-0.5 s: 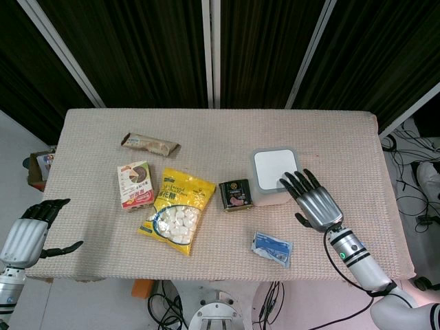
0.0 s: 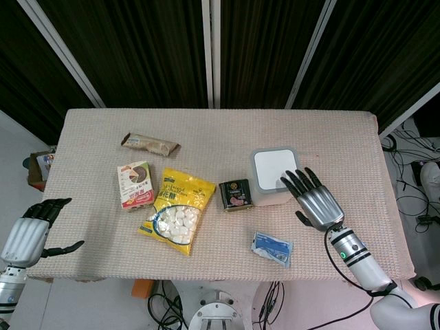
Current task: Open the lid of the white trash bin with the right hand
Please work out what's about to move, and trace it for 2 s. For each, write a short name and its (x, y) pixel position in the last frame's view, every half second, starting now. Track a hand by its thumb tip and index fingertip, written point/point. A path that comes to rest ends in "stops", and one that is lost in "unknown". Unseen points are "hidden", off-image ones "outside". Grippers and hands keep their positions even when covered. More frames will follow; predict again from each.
white trash bin lid: (276, 169) (276, 169) (276, 169) (278, 164) (276, 146)
right robot hand: (297, 212)/(281, 178) (295, 210)/(280, 180) (294, 210)/(280, 181) (302, 205)/(291, 168) (373, 228)/(379, 189)

